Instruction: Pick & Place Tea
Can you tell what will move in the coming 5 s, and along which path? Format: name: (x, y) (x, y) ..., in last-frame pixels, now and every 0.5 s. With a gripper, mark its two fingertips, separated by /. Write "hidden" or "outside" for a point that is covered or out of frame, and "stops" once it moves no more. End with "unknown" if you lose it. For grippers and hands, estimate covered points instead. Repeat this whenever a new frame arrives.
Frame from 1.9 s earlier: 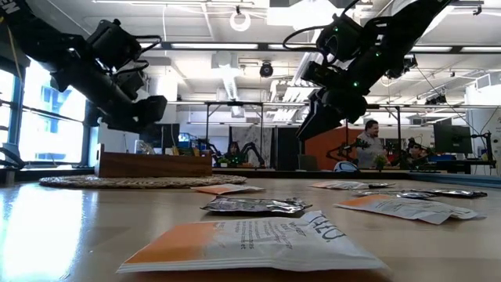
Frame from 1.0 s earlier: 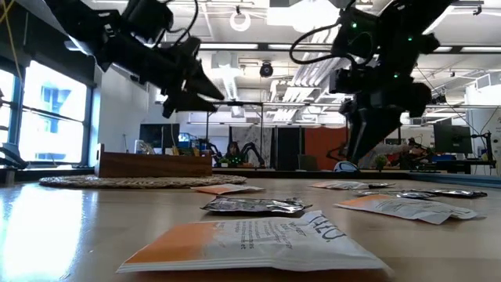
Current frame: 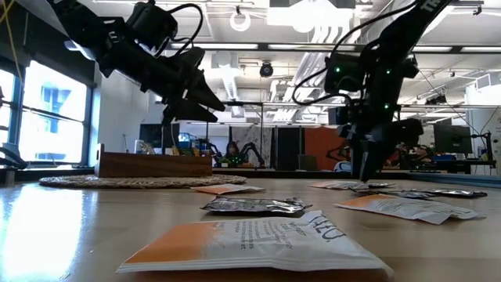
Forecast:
black and green tea packet: (373, 186) (367, 184) (371, 185) (376, 188) (377, 188) (377, 187) (363, 184) (338, 176) (310, 167) (297, 164) (296, 164)
orange and white tea packet: (339, 186) (330, 186) (326, 186) (325, 186) (325, 186) (325, 186) (319, 186) (308, 186) (286, 185) (265, 184) (265, 184)
robot's left gripper: (219, 119)/(226, 108) (219, 119)/(226, 108) (219, 119)/(226, 108) (219, 119)/(226, 108) (219, 119)/(226, 108) (219, 119)/(226, 108) (219, 119)/(226, 108) (219, 119)/(227, 107) (227, 120)/(234, 108) (279, 144)/(287, 133) (288, 139)/(295, 132)
robot's right gripper: (364, 180)/(356, 177) (362, 193)/(356, 191) (364, 193)/(363, 193) (344, 146)/(344, 147) (346, 166)/(345, 166) (349, 184)/(342, 183) (350, 200)/(345, 198) (343, 179)/(343, 179) (315, 152)/(315, 152) (300, 138)/(300, 138) (301, 139)/(301, 139)

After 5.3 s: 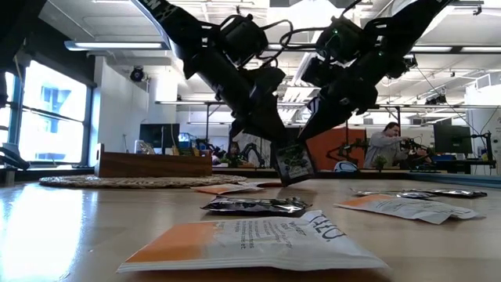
black and green tea packet: (294, 163) (295, 163) (290, 158) (277, 145) (265, 132) (202, 131) (163, 135) (161, 146) (160, 153) stops
robot's left gripper: (286, 144)/(290, 141) (291, 139)/(293, 138) (288, 151)/(292, 148) (289, 149)/(289, 149) (263, 119)/(263, 119) (186, 84)/(186, 84) (160, 127)/(160, 127) (155, 140)/(155, 140) (158, 152)/(158, 152) (169, 132)/(174, 135) (186, 106)/(194, 105)
robot's right gripper: (300, 138)/(300, 138) (301, 139)/(301, 139) (301, 139)/(301, 139) (303, 141)/(303, 141) (315, 152)/(313, 150) (324, 158)/(321, 156) (320, 155)/(318, 153) (319, 155)/(317, 153) (318, 154)/(316, 153) (316, 151)/(313, 150) (312, 147)/(308, 147)

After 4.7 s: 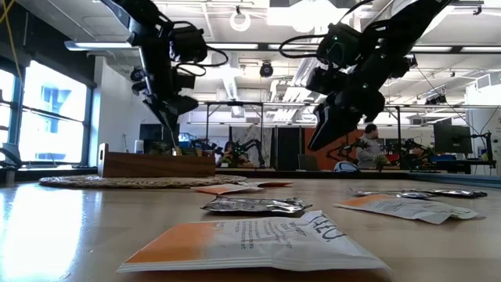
black and silver foil tea packet: (395, 194) (395, 194) (395, 194) (395, 194) (397, 193) (382, 190) (346, 188) (335, 188) (320, 186) (306, 176) (282, 148)
robot's left gripper: (168, 125)/(175, 129) (190, 82)/(196, 79) (233, 81)/(237, 66) (230, 120)/(234, 108) (237, 117)/(243, 105) (228, 127)/(233, 115) (227, 128)/(232, 116) (226, 129)/(231, 116) (226, 129)/(231, 116) (239, 115)/(246, 103) (237, 126)/(247, 117)
robot's right gripper: (313, 149)/(310, 148) (313, 144)/(308, 145) (343, 138)/(331, 143) (370, 148)/(352, 149) (363, 184)/(339, 182) (352, 193)/(332, 188) (319, 160)/(312, 156) (336, 195)/(320, 189) (328, 210)/(321, 209) (290, 165)/(289, 165) (270, 140)/(270, 140)

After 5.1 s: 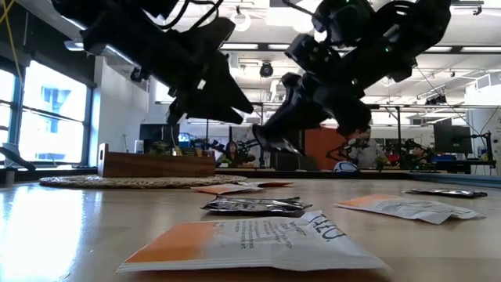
black and silver foil tea packet: (276, 141) (268, 128) (254, 131) (234, 129) (200, 132) (166, 136) (160, 143) (160, 146) (158, 150) stops
robot's left gripper: (243, 121)/(253, 111) (246, 126)/(256, 118) (253, 118)/(254, 117) (230, 115)/(230, 114) (153, 105)/(153, 105) (166, 123)/(166, 123) (161, 136)/(161, 136) (161, 138)/(163, 137) (156, 128)/(164, 128) (204, 98)/(209, 91) (207, 70)/(209, 54)
robot's right gripper: (265, 131)/(265, 131) (257, 116)/(257, 115) (254, 109)/(253, 108) (261, 102)/(260, 96) (285, 78)/(282, 75) (285, 70)/(279, 67) (285, 70)/(279, 67) (284, 69)/(279, 66) (284, 69)/(279, 66) (294, 65)/(285, 66) (343, 113)/(331, 115)

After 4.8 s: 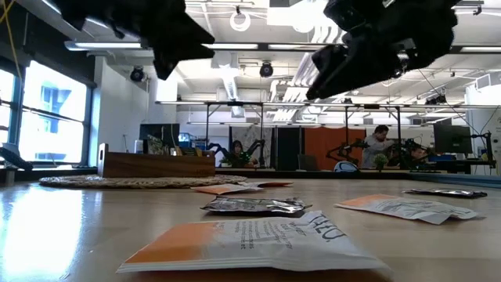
black and silver foil tea packet: (256, 205) (256, 205) (256, 205) (256, 205) (256, 205) (256, 205) (262, 206) (271, 205) (287, 198) (308, 194) (307, 191)
robot's left gripper: (215, 54)/(216, 42) (204, 131)/(212, 114) (246, 150)/(251, 138) (273, 132)/(280, 121) (288, 137)/(288, 123) (290, 190)/(281, 174) (292, 199)/(272, 198) (285, 231)/(268, 241) (279, 228)/(279, 228) (305, 191)/(305, 191) (305, 173)/(305, 173)
robot's right gripper: (320, 93)/(309, 95) (322, 96)/(305, 100) (330, 162)/(307, 161) (345, 140)/(323, 140) (356, 141)/(335, 143) (364, 148)/(342, 150) (364, 149)/(343, 151) (365, 149)/(344, 151) (365, 150)/(343, 151) (356, 142)/(334, 142) (356, 174)/(343, 169)

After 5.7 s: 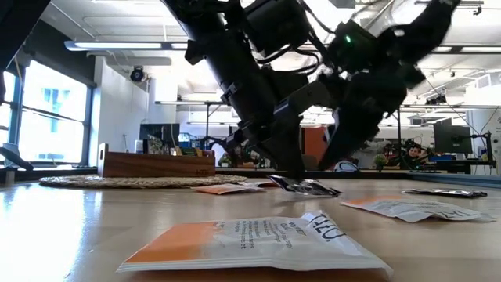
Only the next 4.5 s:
black and silver foil tea packet: (305, 186) (322, 176) (324, 166) (330, 173) (326, 181) (322, 188) (320, 194) (323, 193) (326, 193) (329, 192)
robot's left gripper: (303, 175)/(303, 175) (322, 153)/(322, 153) (328, 142)/(328, 142) (319, 149)/(319, 149) (321, 164)/(323, 163) (330, 166)/(327, 161) (323, 212)/(323, 215) (315, 223)/(316, 223) (319, 205)/(319, 205) (324, 201)/(325, 201)
robot's right gripper: (324, 164)/(320, 169) (334, 165)/(331, 174) (334, 163)/(330, 172) (342, 156)/(336, 168) (340, 158)/(335, 169) (357, 158)/(349, 171) (381, 166)/(367, 179) (372, 172)/(360, 182) (360, 188)/(358, 197) (376, 184)/(374, 198)

